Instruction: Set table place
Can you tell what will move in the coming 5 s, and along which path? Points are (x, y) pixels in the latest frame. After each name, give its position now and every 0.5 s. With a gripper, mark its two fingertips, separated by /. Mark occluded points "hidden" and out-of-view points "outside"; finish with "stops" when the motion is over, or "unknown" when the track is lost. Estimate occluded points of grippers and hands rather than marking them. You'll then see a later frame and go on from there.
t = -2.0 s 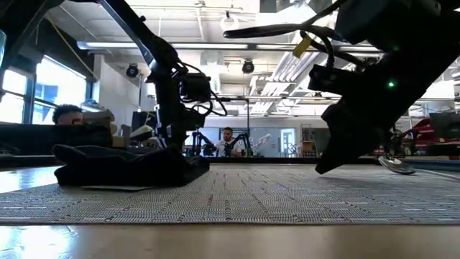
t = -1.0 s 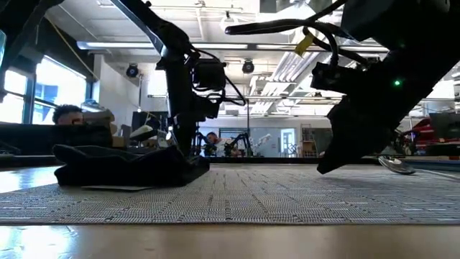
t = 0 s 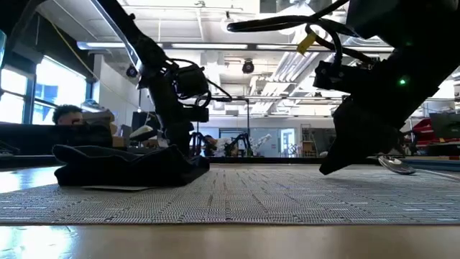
left gripper: (185, 164)/(190, 163) (191, 164)/(195, 163) (188, 161)/(192, 160) (189, 158)/(193, 157) (184, 162)/(188, 161) (176, 164)/(181, 163) (172, 165)/(178, 164) (172, 165)/(178, 164) (179, 165)/(184, 165) (180, 164)/(185, 163) (180, 156)/(184, 154)

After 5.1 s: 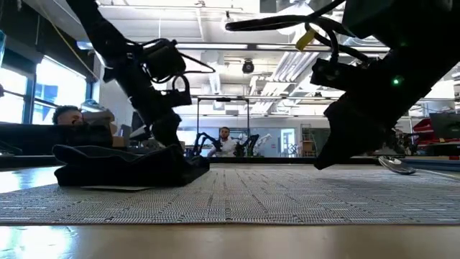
knife with orange handle: (216, 167) (216, 167) (216, 167) (216, 167) (216, 167) (217, 167) (227, 168) (227, 167) (229, 167) (231, 167) (232, 167)
left gripper: (180, 154)/(184, 153) (168, 160)/(173, 160) (169, 163)/(175, 162) (187, 158)/(191, 157) (195, 153)/(198, 152) (199, 157)/(202, 156) (210, 166)/(215, 164) (219, 162)/(223, 160) (224, 163)/(229, 160) (229, 165)/(234, 163) (234, 168)/(238, 166)
right gripper: (313, 165)/(319, 170) (282, 147)/(286, 150) (237, 137)/(241, 140) (234, 147)/(238, 149) (234, 159)/(238, 161) (248, 166)/(253, 168) (258, 167)/(263, 169) (257, 145)/(262, 148) (253, 147)/(258, 150) (249, 156)/(254, 159) (245, 165)/(251, 168)

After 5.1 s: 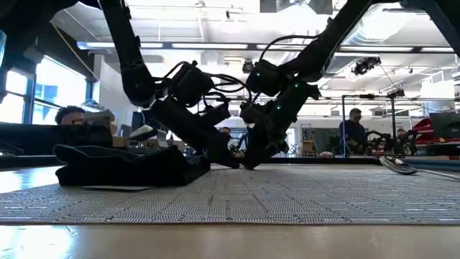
left gripper: (235, 168)/(239, 166) (230, 160)/(234, 158) (230, 160)/(234, 158) (228, 154)/(234, 149) (225, 149)/(234, 141) (223, 147)/(234, 138) (221, 147)/(234, 138) (221, 147)/(234, 138) (224, 153)/(238, 145) (228, 160)/(243, 151) (232, 167)/(247, 158)
right gripper: (244, 167)/(250, 170) (243, 166)/(249, 169) (247, 160)/(252, 163) (245, 158)/(249, 161) (242, 155)/(246, 158) (242, 159)/(245, 161) (244, 166)/(247, 169) (240, 161)/(243, 164) (240, 163)/(243, 166) stops

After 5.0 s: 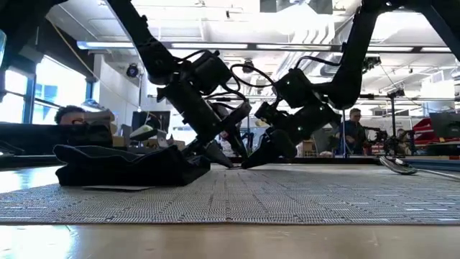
knife with orange handle: (236, 167) (237, 167) (238, 167) (238, 167) (238, 167) (238, 167) (239, 167) (240, 166) (251, 153) (262, 139) (268, 129)
left gripper: (232, 167)/(247, 158) (231, 163)/(246, 155) (228, 159)/(243, 152) (224, 163)/(239, 156) (224, 167)/(238, 159) (231, 166)/(243, 158) (233, 167)/(242, 162) (236, 168)/(241, 167) (241, 145)/(246, 143) (246, 121)/(250, 118) (250, 104)/(254, 101)
right gripper: (241, 166)/(244, 169) (239, 161)/(242, 164) (236, 160)/(239, 163) (236, 165)/(239, 168) (237, 165)/(239, 168) (237, 166)/(240, 168) (239, 166)/(242, 169) (240, 166)/(244, 169) (265, 133)/(268, 136) (289, 99)/(293, 102) (297, 86)/(301, 89)

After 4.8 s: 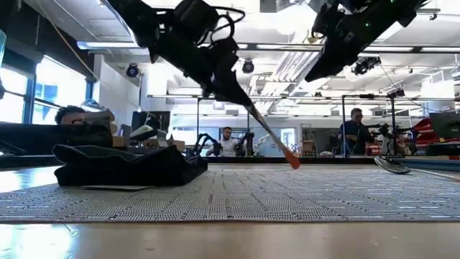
knife with orange handle: (269, 131) (267, 127) (265, 123) (271, 105) (306, 89) (370, 118) (413, 149) (417, 163) (415, 172) (409, 178) (413, 177)
folded black napkin: (130, 166) (130, 166) (130, 166) (130, 166) (130, 166) (130, 166) (130, 166) (127, 166) (121, 166) (126, 166) (137, 167)
left gripper: (249, 107)/(253, 104) (251, 100)/(255, 97) (253, 93)/(256, 90) (247, 77)/(250, 72) (232, 73)/(236, 67) (236, 122)/(240, 118) (255, 166)/(259, 162) (260, 168)/(265, 164) stops
right gripper: (304, 79)/(308, 82) (287, 97)/(290, 100) (270, 115)/(273, 119) (266, 110)/(270, 114) (297, 93)/(301, 97) (349, 118)/(356, 122) (384, 150)/(392, 153) (388, 168)/(397, 171) (383, 174)/(397, 177) (379, 165)/(403, 169) (359, 144)/(380, 150)

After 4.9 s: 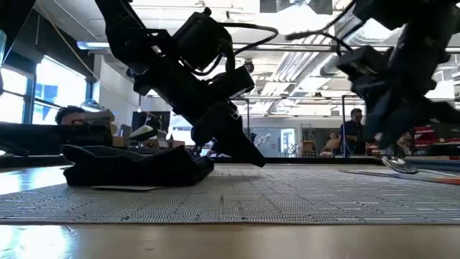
folded black napkin: (137, 167) (136, 167) (135, 167) (134, 167) (134, 167) (134, 167) (130, 167) (125, 167) (121, 168) stops
grey woven placemat: (248, 193) (247, 193) (246, 193) (246, 194) (246, 194) (246, 194) (243, 194) (239, 195) (237, 196) stops
metal spoon: (416, 168) (415, 168) (414, 168) (414, 168) (414, 168) (414, 168) (411, 168) stops
left gripper: (261, 168)/(265, 163) (261, 168)/(265, 164) (260, 168)/(265, 164) (226, 162)/(232, 158) (184, 153)/(191, 151) (142, 145)/(151, 144) (129, 150)/(139, 149) (123, 159)/(135, 158) (136, 149)/(148, 146) (176, 111)/(187, 106) (216, 73)/(225, 65)
right gripper: (362, 142)/(383, 147) (350, 154)/(366, 159) (338, 166)/(350, 170) (329, 163)/(338, 166) (321, 155)/(328, 158) (313, 148)/(318, 151) (308, 154)/(313, 157) (304, 164)/(309, 166) (311, 160)/(316, 163) (333, 138)/(339, 142) (356, 116)/(362, 120)

